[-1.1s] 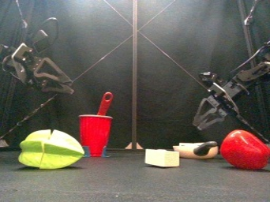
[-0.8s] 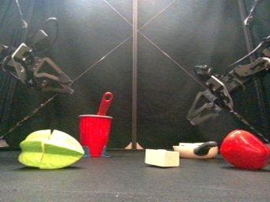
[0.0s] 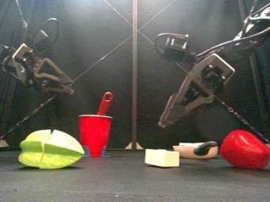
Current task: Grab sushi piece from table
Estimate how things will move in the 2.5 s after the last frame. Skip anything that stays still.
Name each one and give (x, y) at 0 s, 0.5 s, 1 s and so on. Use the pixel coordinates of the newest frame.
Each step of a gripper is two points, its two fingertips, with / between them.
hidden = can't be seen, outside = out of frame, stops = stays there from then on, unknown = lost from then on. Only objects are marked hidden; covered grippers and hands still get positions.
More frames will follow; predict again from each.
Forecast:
right gripper: (162, 127)/(160, 125) (166, 153)/(153, 151) (166, 165)/(154, 158) (167, 166)/(154, 159) (167, 166)/(154, 159) (165, 165)/(155, 161)

